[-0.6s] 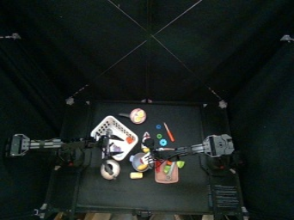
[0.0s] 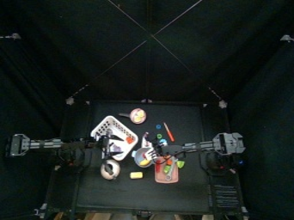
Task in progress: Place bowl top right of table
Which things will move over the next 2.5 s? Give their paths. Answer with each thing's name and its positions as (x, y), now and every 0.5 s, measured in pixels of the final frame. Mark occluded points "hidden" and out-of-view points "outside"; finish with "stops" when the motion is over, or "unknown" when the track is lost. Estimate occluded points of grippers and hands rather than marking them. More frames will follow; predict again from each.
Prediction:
blue bowl with toy food: (144, 157) (156, 142) (172, 132) (179, 129) stops
robot's right gripper: (152, 151) (168, 135) (187, 129) (187, 129) (185, 129) (182, 129)

